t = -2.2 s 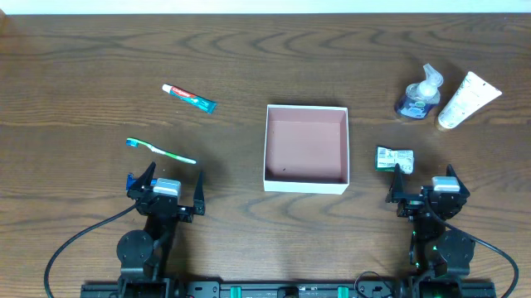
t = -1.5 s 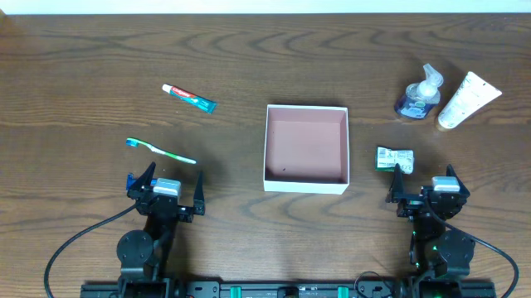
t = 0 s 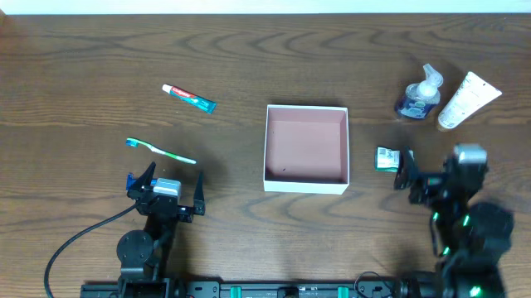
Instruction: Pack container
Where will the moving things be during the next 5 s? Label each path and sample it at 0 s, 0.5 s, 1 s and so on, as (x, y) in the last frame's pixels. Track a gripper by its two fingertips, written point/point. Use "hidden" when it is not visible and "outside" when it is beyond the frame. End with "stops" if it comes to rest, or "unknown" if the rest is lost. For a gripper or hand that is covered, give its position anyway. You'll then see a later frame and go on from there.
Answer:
green and white soap packet: (394, 160) (394, 160) (394, 160) (394, 160) (393, 158) (395, 163) (395, 168) (396, 170) (396, 170) (392, 158) (382, 139)
robot's right gripper: (403, 148)/(452, 148) (374, 122)/(413, 123) (391, 136)/(424, 160) (398, 148)/(413, 177) (393, 143)/(403, 174) (395, 154)/(412, 182) (393, 161)/(414, 186) (390, 167)/(407, 185) (393, 169)/(403, 178) (387, 167)/(398, 176) (380, 137)/(392, 144)

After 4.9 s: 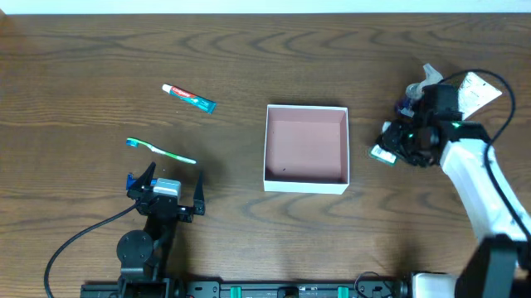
green and white soap packet: (388, 143) (356, 121) (336, 128) (322, 133) (327, 133) (329, 134) (330, 136) stops
robot's right gripper: (381, 143)/(393, 151) (349, 119)/(361, 122) (312, 125)/(325, 126) (314, 134)/(327, 135) (321, 132)/(333, 133) (324, 132)/(337, 133) (320, 132)/(341, 133) (315, 131)/(335, 132) (314, 113)/(345, 111) (393, 92)/(431, 102) (444, 78)/(482, 94)

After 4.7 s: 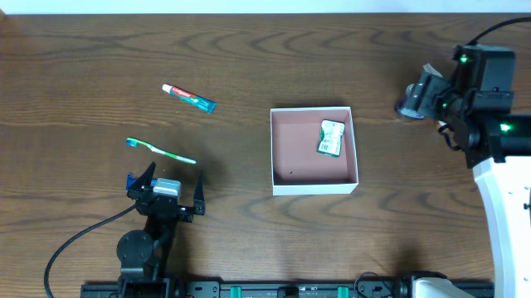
white lotion tube: (468, 100) (468, 100) (468, 100) (468, 100) (468, 100) (468, 100) (467, 100) (466, 99) (464, 99) (471, 118) (419, 108)
robot's right gripper: (416, 85)/(454, 98) (460, 77)/(497, 95) (464, 72)/(502, 88) (439, 75)/(476, 83) (467, 78)/(504, 91) (476, 84)/(510, 100) (476, 80)/(506, 93) (476, 84)/(489, 89) (480, 88)/(480, 88) (497, 96)/(497, 96) (444, 87)/(444, 87)

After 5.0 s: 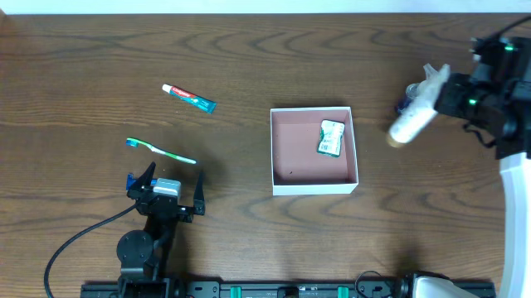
white lotion tube: (419, 108) (365, 98) (318, 94) (300, 110) (293, 113) (287, 113) (283, 114) stops
robot's right gripper: (444, 87)/(444, 87) (394, 71)/(394, 71) (323, 70)/(323, 70) (299, 78)/(299, 78) (297, 79)/(297, 79) (287, 80)/(287, 80) (282, 83)/(282, 83) (279, 80)/(279, 80) (273, 78)/(281, 78) (270, 84)/(278, 84) (272, 92)/(277, 92)

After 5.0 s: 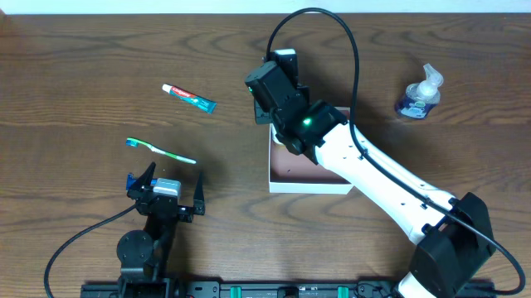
robot's right gripper: (272, 92)/(277, 92) (262, 98)/(278, 97) (255, 99)/(278, 96) (267, 92)/(289, 90) (298, 91)/(320, 91) (300, 105)/(321, 106) (294, 115)/(312, 118) (307, 103)/(329, 109) (351, 82)/(381, 92) (407, 65)/(450, 74) (413, 61)/(456, 64)

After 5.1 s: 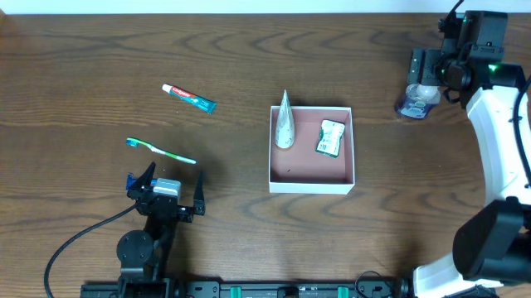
blue soap pump bottle: (419, 94) (419, 94) (418, 94) (417, 100) (415, 107) (401, 96) (353, 106) (326, 107) (317, 105) (309, 106) (307, 111)
robot's right gripper: (413, 63)/(455, 65) (413, 67)/(451, 69) (416, 76)/(436, 76) (420, 80)/(428, 80) (419, 82)/(427, 83) (410, 58)/(417, 60) (357, 76)/(365, 78) (326, 70)/(333, 69) (303, 79)/(310, 76) (297, 79)/(304, 76) (291, 87)/(297, 84)

